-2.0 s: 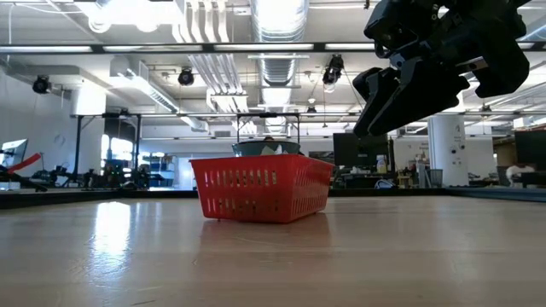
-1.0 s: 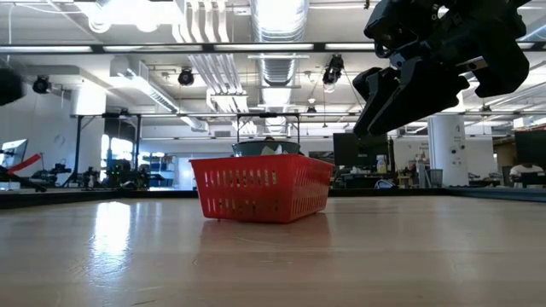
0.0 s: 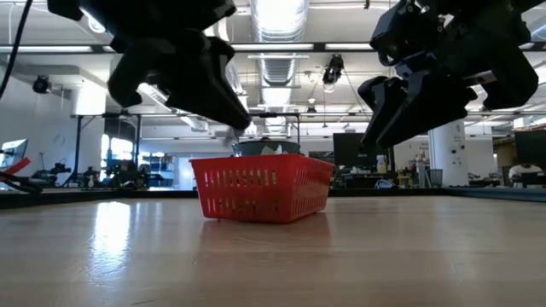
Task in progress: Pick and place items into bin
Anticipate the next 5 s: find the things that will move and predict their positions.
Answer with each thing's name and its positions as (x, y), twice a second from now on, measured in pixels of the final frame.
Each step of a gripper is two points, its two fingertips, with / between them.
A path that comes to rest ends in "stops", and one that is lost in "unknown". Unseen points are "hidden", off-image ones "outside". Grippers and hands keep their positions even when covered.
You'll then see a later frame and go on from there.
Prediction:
crumpled clear plastic wrapper: (235, 133) (263, 159) stops
robot's left gripper: (245, 121)/(244, 122) (251, 117)/(247, 124) (248, 33)/(247, 35) (205, 5)/(205, 3) (160, 20)/(158, 16) (139, 31)/(137, 27) (137, 54)/(136, 52) (136, 52)/(135, 48) (134, 45)/(130, 41) (134, 56)/(130, 51) (139, 67)/(137, 64)
robot's right gripper: (379, 145)/(366, 145) (382, 157)/(371, 155) (338, 102)/(332, 98) (364, 0)/(358, 4) (387, 21)/(384, 26) (391, 49)/(387, 53) (401, 68)/(395, 73) (439, 34)/(428, 40) (466, 19)/(449, 26) (459, 19)/(445, 26) (458, 21)/(444, 27)

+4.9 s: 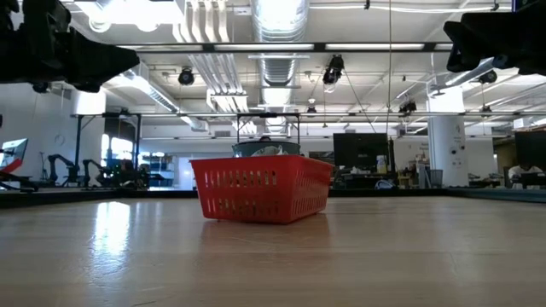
robot's left gripper: (138, 65)/(135, 61) (140, 79)/(138, 78) (141, 85)/(140, 84) (141, 88)/(139, 88) stops
robot's right gripper: (459, 21)/(444, 27) (455, 35)/(441, 40) (439, 64)/(429, 69) (438, 80)/(428, 84) stops

